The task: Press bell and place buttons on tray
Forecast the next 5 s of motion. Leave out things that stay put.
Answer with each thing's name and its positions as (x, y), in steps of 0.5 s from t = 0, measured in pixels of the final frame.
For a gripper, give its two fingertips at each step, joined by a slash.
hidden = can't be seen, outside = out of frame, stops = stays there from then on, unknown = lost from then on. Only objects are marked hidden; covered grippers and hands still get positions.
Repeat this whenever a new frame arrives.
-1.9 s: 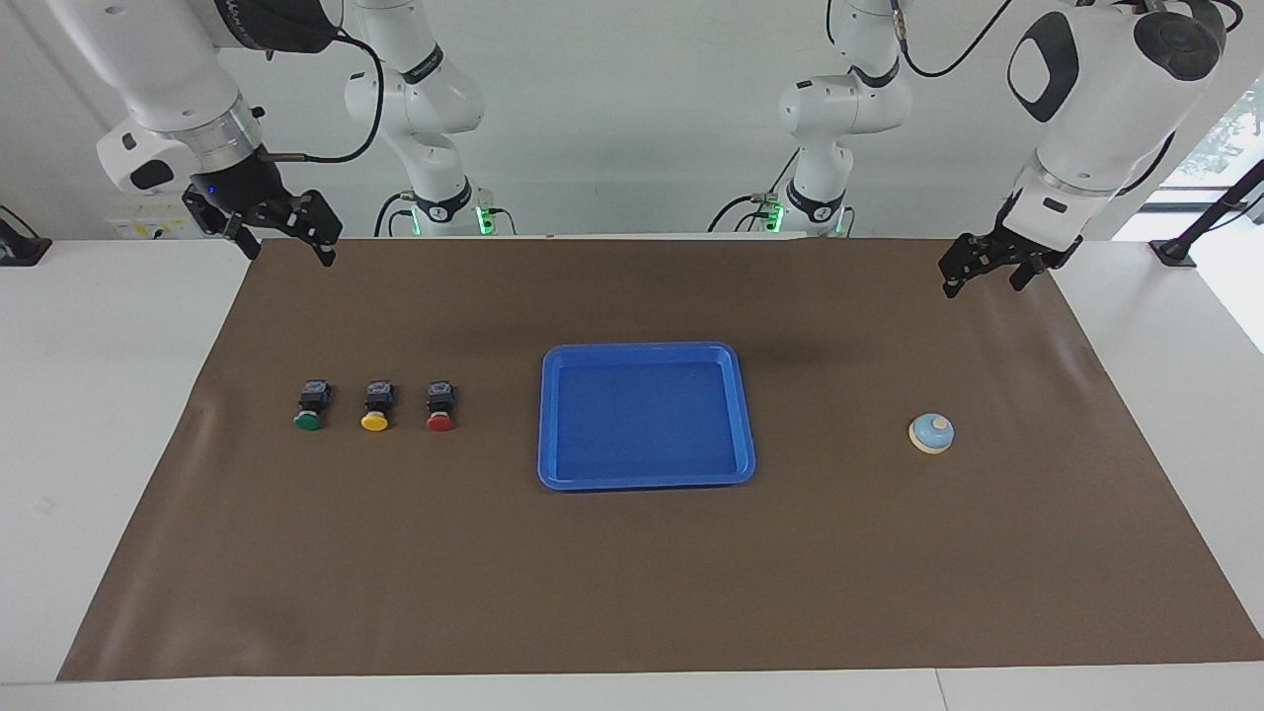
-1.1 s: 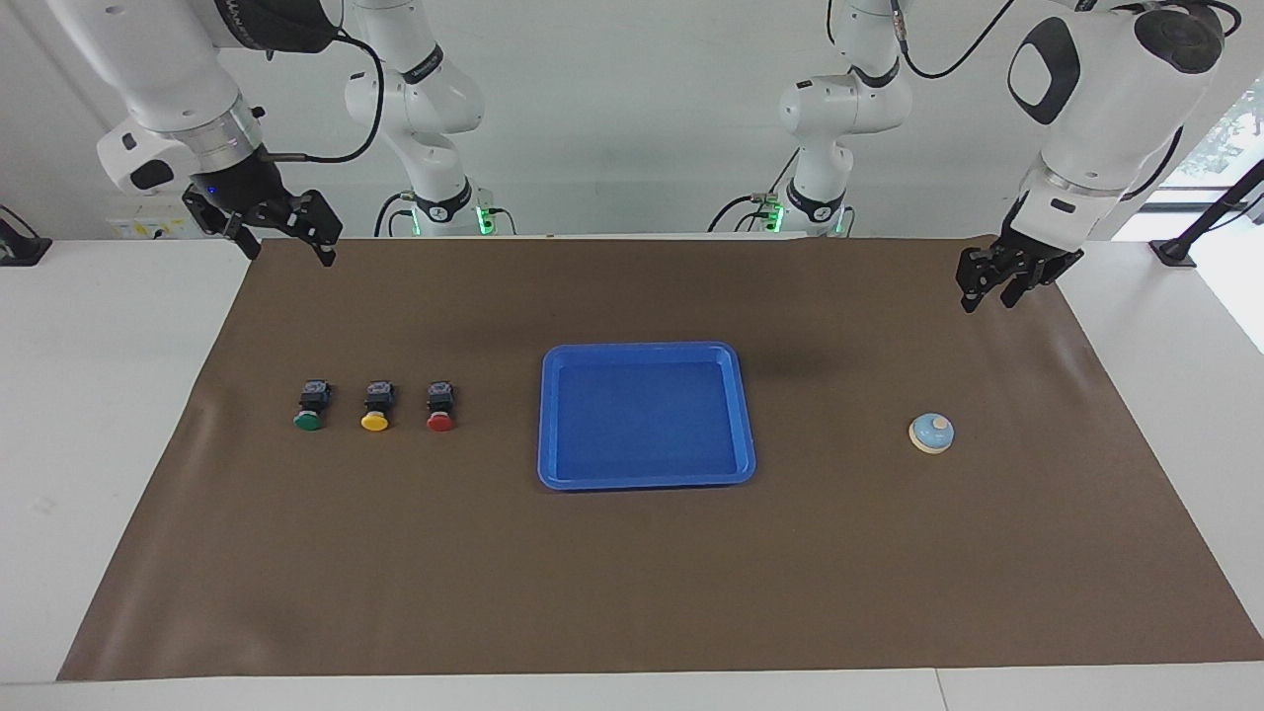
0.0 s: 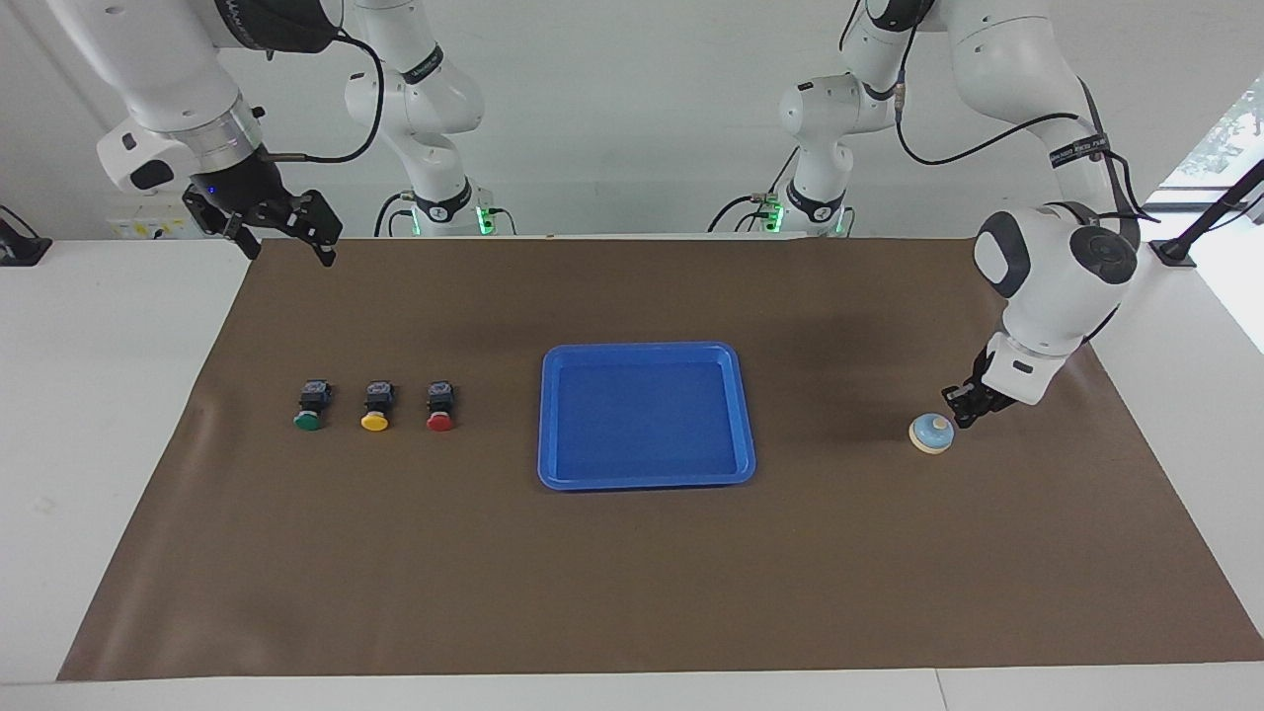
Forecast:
robot's left gripper: (967, 421)/(967, 421) (951, 426)/(951, 426) (946, 423)/(947, 423) (965, 362)/(970, 361) (937, 289)/(990, 283) (933, 288)/(994, 281) (929, 288)/(989, 281) (937, 284)/(997, 277) stops
robot's right gripper: (256, 252)/(326, 259) (256, 252)/(326, 259) (256, 252)/(326, 259) (256, 252)/(326, 259) (256, 252)/(326, 259) (256, 252)/(326, 259) (256, 252)/(326, 259) (256, 252)/(326, 259) (256, 252)/(326, 259) (242, 251)/(311, 260) (197, 292)/(267, 297)

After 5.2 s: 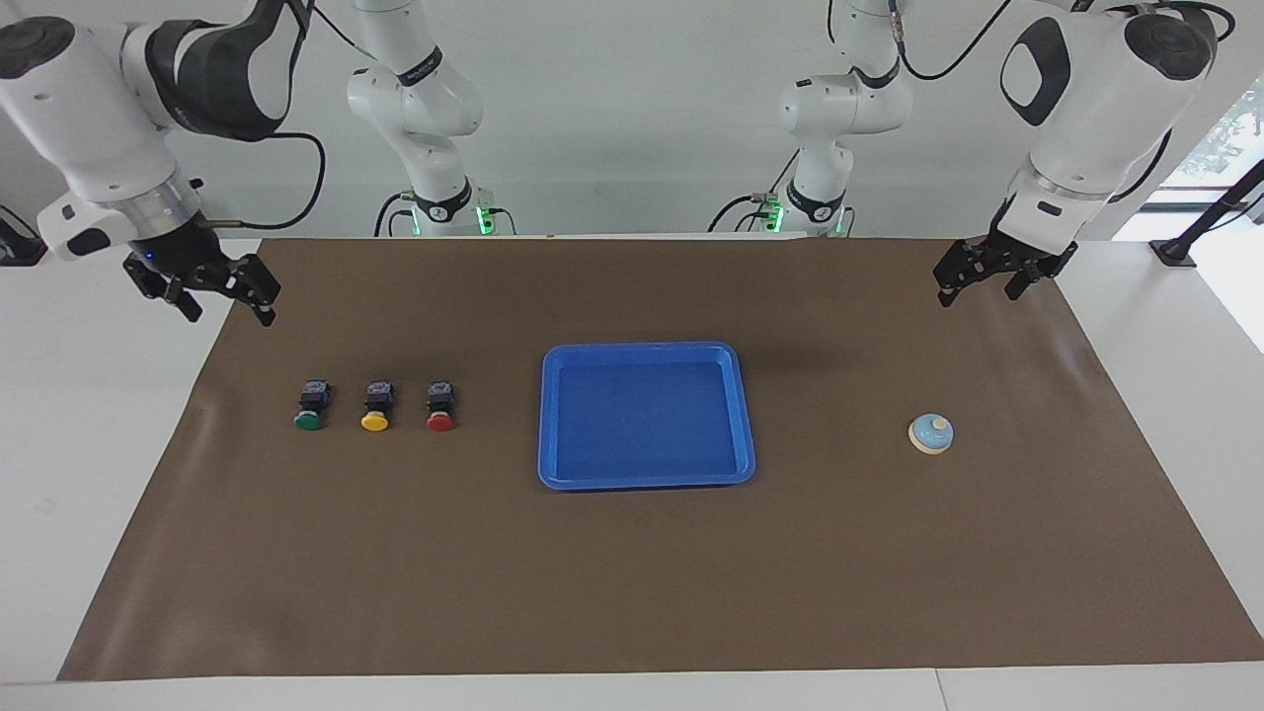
green push button: (310, 405) (310, 405) (310, 405) (310, 405) (314, 407) (362, 403) (479, 395) (560, 403) (569, 423) stops
robot's right gripper: (196, 314)/(265, 318) (253, 405)/(312, 406) (273, 397)/(328, 396) (283, 400)/(335, 399) (300, 408)/(324, 407) (329, 403)/(354, 403) (475, 389)/(500, 392) (559, 414)/(582, 416) (495, 410)/(551, 416) (352, 419)/(410, 417) (356, 412)/(410, 411)

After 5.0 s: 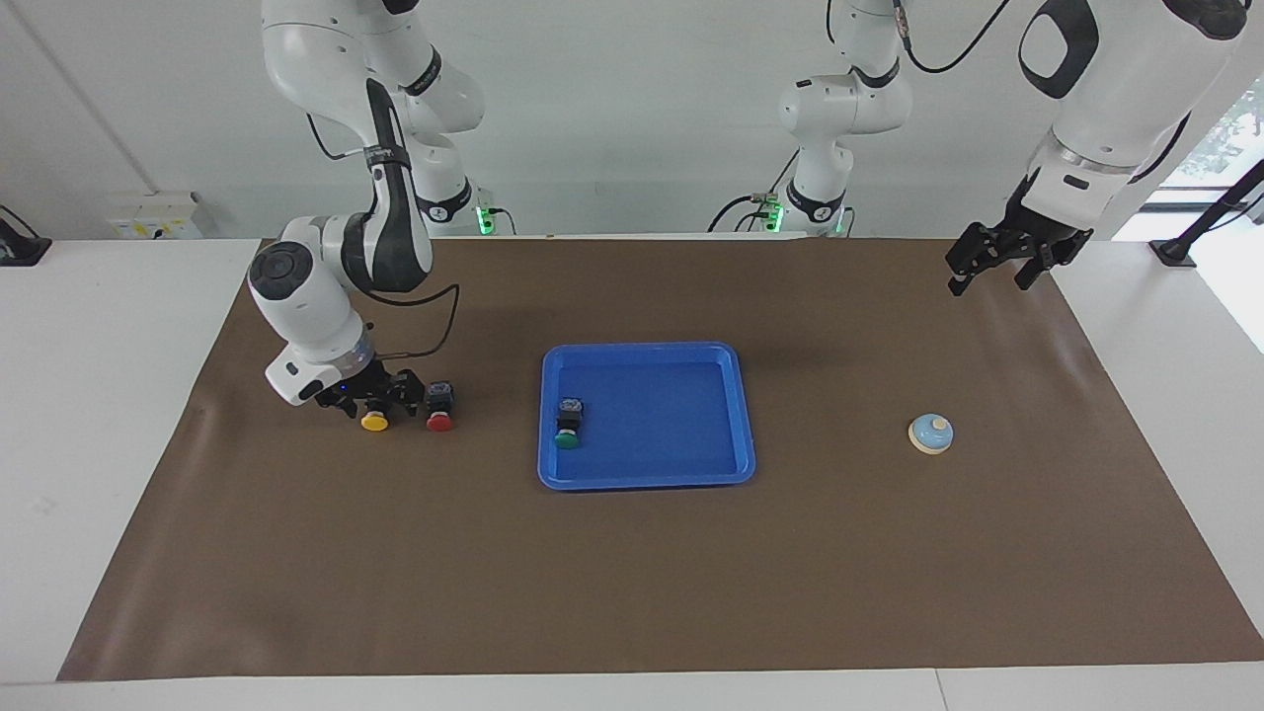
yellow push button: (377, 407) (379, 407) (385, 409) (520, 395) (613, 396) (630, 413) stops
red push button: (440, 407) (440, 407) (440, 407) (440, 407) (440, 407) (440, 407) (440, 407) (443, 407) (446, 408) (493, 398) (615, 371)
robot's right gripper: (356, 413)/(410, 411) (367, 414)/(408, 413) (376, 415)/(395, 415) (520, 399)/(540, 401) (612, 410)/(630, 412) (590, 406)/(639, 412) (450, 414)/(507, 412) (419, 408)/(472, 403) (436, 410)/(458, 407) (461, 400)/(484, 401) (600, 368)/(623, 371)

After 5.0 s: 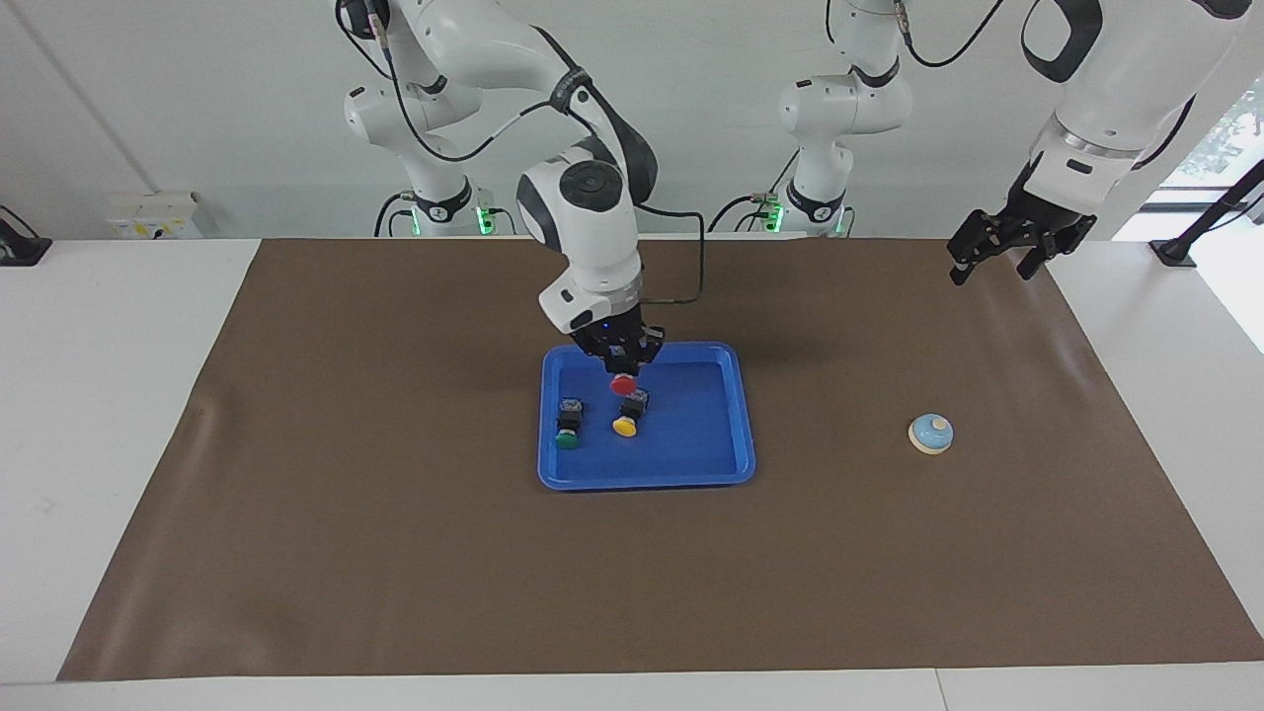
red push button: (624, 369) (689, 378) (683, 395) stops
robot's left gripper: (963, 276)/(1025, 270) (963, 276)/(1025, 270) (963, 276)/(1025, 270) (963, 276)/(1025, 270) (968, 279)/(1026, 271) (983, 336)/(988, 334) (958, 407)/(959, 407) (951, 417)/(952, 417) (943, 423)/(943, 423) (957, 386)/(963, 385) (955, 302)/(1009, 295)
robot's right gripper: (608, 369)/(630, 372) (679, 379)/(700, 382) (653, 377)/(704, 386) (547, 367)/(606, 374) (368, 304)/(436, 301) (284, 279)/(354, 275) stops

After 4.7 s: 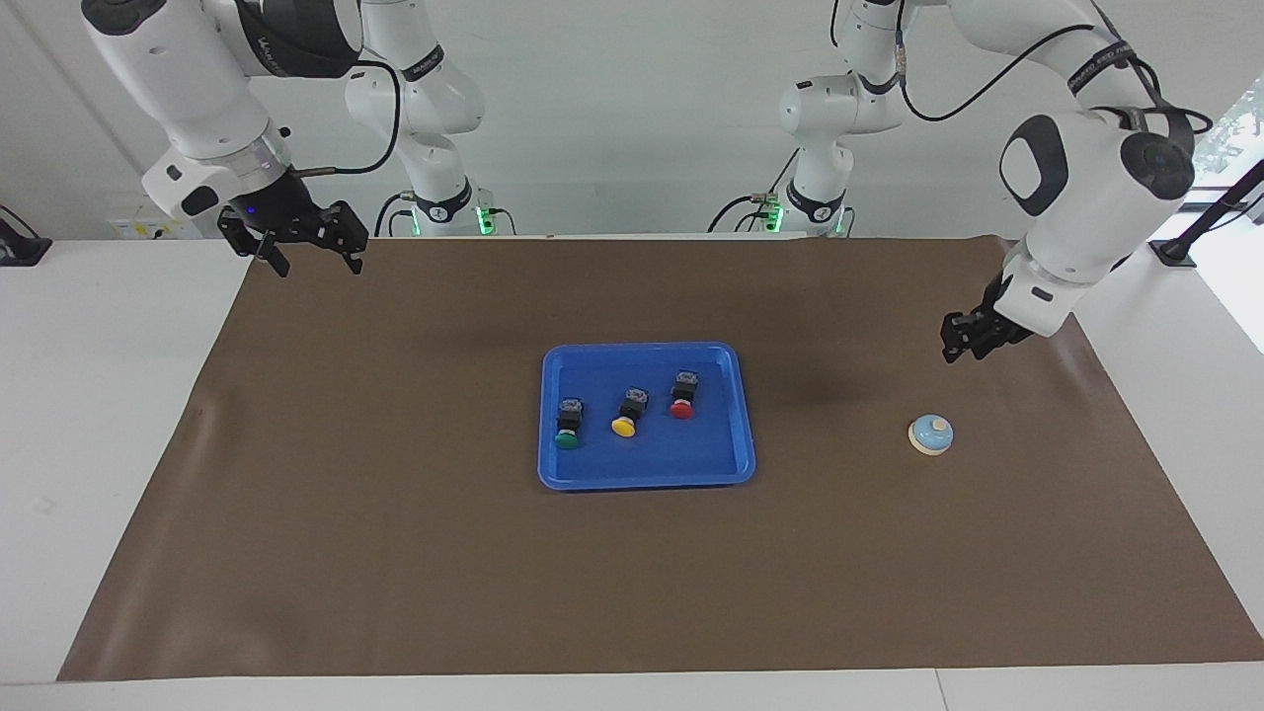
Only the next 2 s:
robot's left gripper: (954, 355)/(979, 351) (952, 288)/(1010, 281) (948, 286)/(1006, 279) (942, 277)/(1000, 271) (938, 273)/(998, 267)

